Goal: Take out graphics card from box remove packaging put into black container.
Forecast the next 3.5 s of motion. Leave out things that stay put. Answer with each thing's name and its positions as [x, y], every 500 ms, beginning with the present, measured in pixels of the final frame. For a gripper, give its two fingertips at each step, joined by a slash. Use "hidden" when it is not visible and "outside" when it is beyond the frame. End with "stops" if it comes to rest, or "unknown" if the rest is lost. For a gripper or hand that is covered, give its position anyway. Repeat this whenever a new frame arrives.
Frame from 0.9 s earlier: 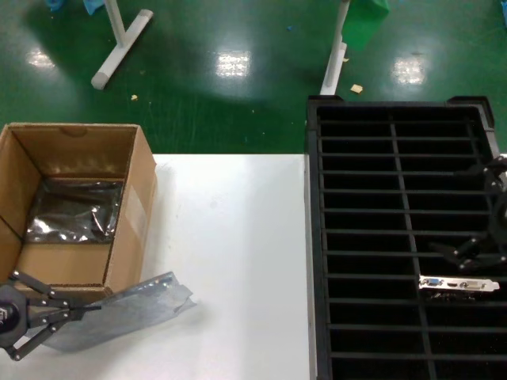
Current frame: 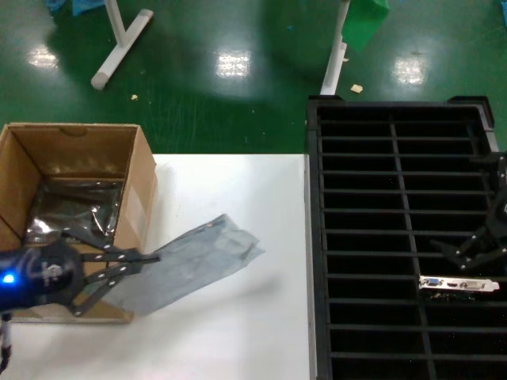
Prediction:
silver anti-static bag: [177, 266] [208, 253] [223, 230] stops
robot's left gripper: [150, 256]/[151, 261] [189, 247]/[191, 256] [202, 212]/[212, 239] [204, 208]/[229, 256] [189, 205]/[234, 261] [164, 203]/[225, 249] [123, 202]/[196, 230] [76, 205]/[157, 216]
robot's right gripper: [441, 239]/[478, 162] [441, 240]/[479, 161] [436, 237]/[476, 160] [409, 220]/[459, 149] [396, 203]/[459, 143] [402, 194]/[476, 149] [421, 198]/[504, 171] [443, 213]/outside

